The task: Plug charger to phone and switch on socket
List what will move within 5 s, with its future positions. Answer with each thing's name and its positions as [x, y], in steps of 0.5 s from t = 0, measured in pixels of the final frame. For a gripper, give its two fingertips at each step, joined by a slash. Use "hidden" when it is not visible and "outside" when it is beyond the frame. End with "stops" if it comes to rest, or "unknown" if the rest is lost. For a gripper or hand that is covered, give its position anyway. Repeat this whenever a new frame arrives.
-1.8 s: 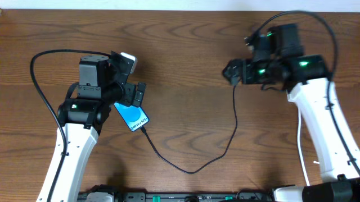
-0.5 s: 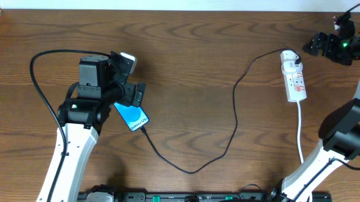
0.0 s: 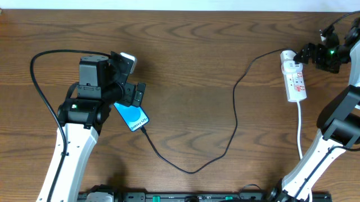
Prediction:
robot's right gripper: [296, 59]/[317, 66] [293, 61]/[313, 69] [286, 63]/[305, 70] [283, 68]/[301, 75] [283, 66]/[301, 73] [282, 65]/[300, 73] [282, 65]/[300, 73] [282, 67]/[299, 75] [281, 67]/[298, 75] [282, 68]/[300, 75] [286, 62]/[304, 69]

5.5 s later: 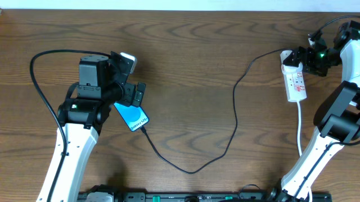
robot's right gripper: [286, 63]/[304, 70] [283, 63]/[302, 70] [282, 66]/[300, 73] [281, 65]/[300, 72] [280, 66]/[299, 73] [281, 67]/[299, 74] [292, 64]/[312, 73] [302, 54]/[325, 63] stops

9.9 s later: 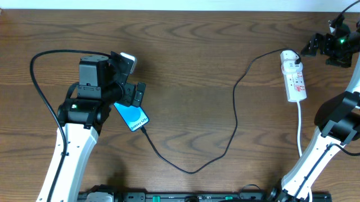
robot's left gripper: [116, 74]/[144, 85] [116, 74]/[144, 85] [116, 74]/[144, 85] [116, 74]/[144, 85] [116, 75]/[144, 87] [111, 70]/[141, 83] [108, 79]/[140, 91] [91, 99]/[125, 105] [91, 109]/[123, 111] [89, 115]/[120, 114] [89, 115]/[119, 114]

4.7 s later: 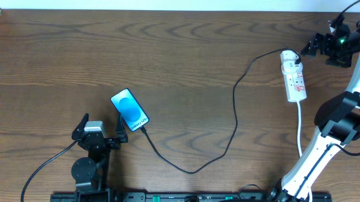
robot's right gripper: [304, 53]/[327, 62] [304, 53]/[327, 62] [304, 53]/[327, 62] [304, 53]/[327, 62] [304, 53]/[327, 62] [307, 53]/[331, 61] [311, 42]/[335, 49] [284, 23]/[309, 25] [252, 37]/[277, 32] [238, 49]/[268, 38] [253, 81]/[287, 72]

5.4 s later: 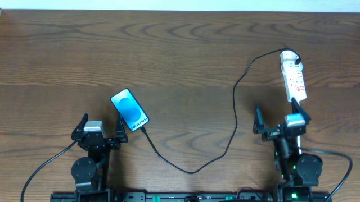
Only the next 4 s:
robot's right gripper: [258, 105]/[291, 99] [258, 114]/[290, 109] [257, 116]/[288, 113] [260, 115]/[290, 114] stops

